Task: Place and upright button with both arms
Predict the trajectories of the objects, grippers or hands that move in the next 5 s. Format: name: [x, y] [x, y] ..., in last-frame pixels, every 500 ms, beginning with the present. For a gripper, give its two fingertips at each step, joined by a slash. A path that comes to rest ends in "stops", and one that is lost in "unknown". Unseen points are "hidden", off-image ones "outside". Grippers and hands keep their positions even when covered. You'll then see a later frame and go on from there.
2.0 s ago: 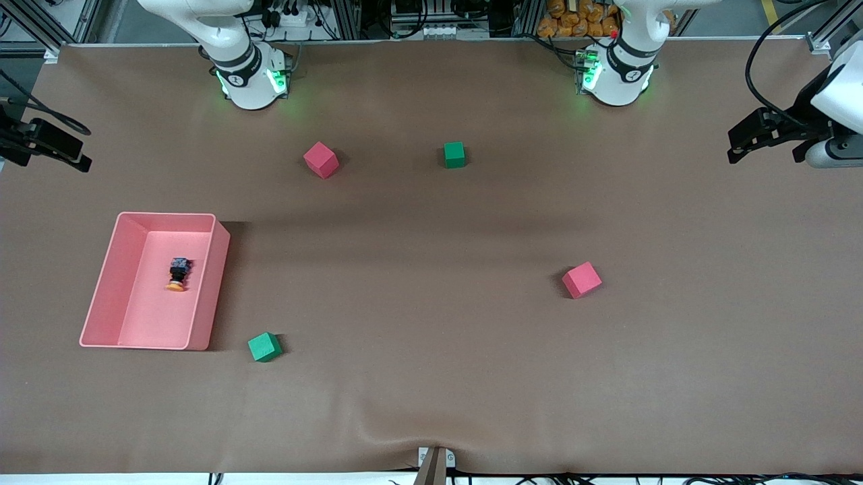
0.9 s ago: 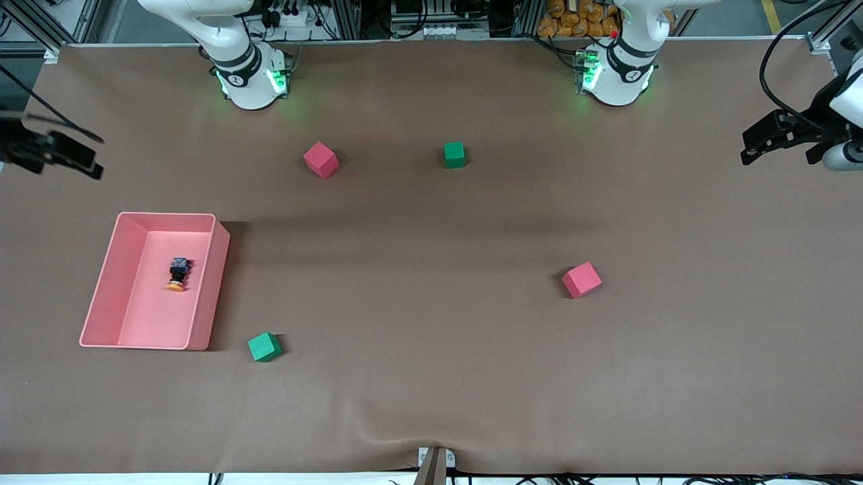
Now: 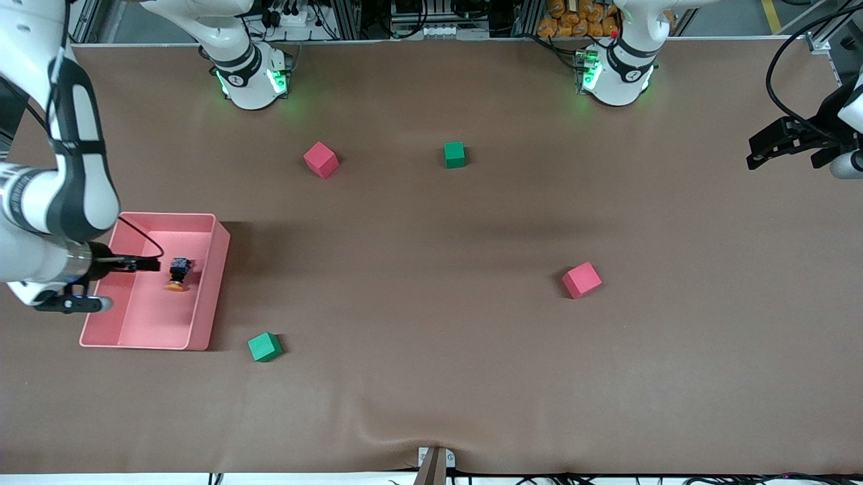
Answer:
black push button with orange cap: [178, 273] [178, 273] [178, 273] [175, 274] [171, 275] [241, 279] [312, 282] [379, 283] [427, 264] [450, 253] [450, 253]
robot's right gripper: [117, 264]/[156, 265] [138, 276]/[173, 276] [149, 280]/[183, 280] [155, 281]/[187, 281] [164, 283]/[176, 283] [142, 279]/[154, 278] [237, 287]/[251, 288] [383, 292]/[395, 294] [437, 268]/[449, 268] [440, 262]/[459, 261] [390, 285]/[429, 288]

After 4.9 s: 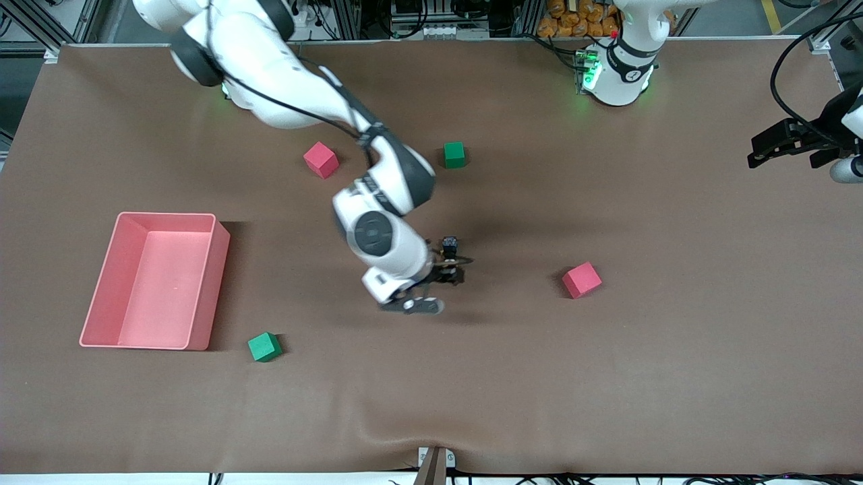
black push button with orange cap: [450, 253] [450, 253] [450, 253] [450, 253] [450, 253] hidden hidden hidden hidden hidden [431, 263]
robot's left gripper: [752, 163]/[810, 162] [736, 178]/[791, 179] [621, 220]/[666, 226] [483, 238]/[523, 239] [447, 251]/[482, 253] [431, 252]/[462, 254] [434, 250]/[456, 252] [435, 248]/[455, 250] [436, 246]/[451, 247] [434, 249]/[449, 248] [421, 259]/[437, 256]
robot's right gripper: [414, 281]/[450, 283] [267, 283]/[307, 295] [117, 257]/[158, 275] [41, 185]/[88, 202] [28, 161]/[74, 175] [16, 161]/[66, 174] [16, 158]/[67, 170] [20, 156]/[72, 167] [20, 156]/[74, 164] [21, 156]/[76, 162] [27, 157]/[82, 162]

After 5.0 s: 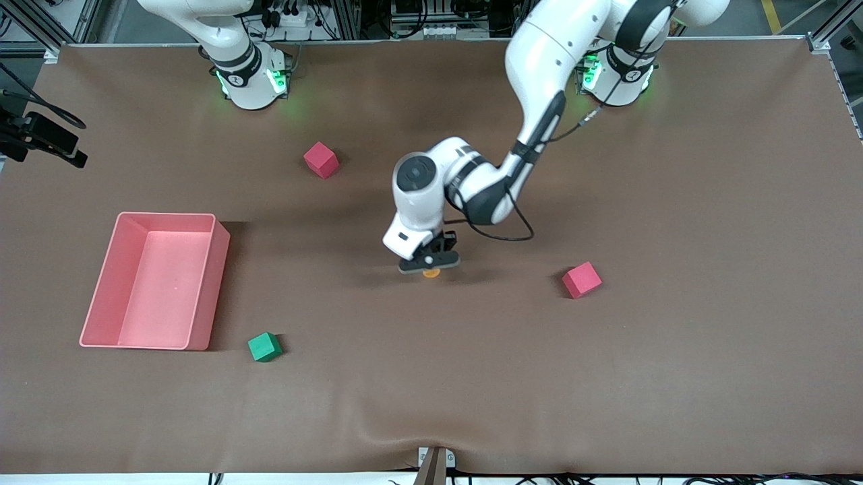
black push button with orange cap: [431, 263] [406, 251] stops
robot's left gripper: [418, 259]/[434, 256] [395, 252]/[411, 248] [386, 252]/[402, 249] [396, 260]/[412, 258] [403, 261]/[420, 258] [385, 237]/[417, 228] [383, 193]/[417, 175] [474, 181]/[518, 156] [606, 178]/[656, 156] [702, 176]/[757, 162] [726, 162]/[781, 155]

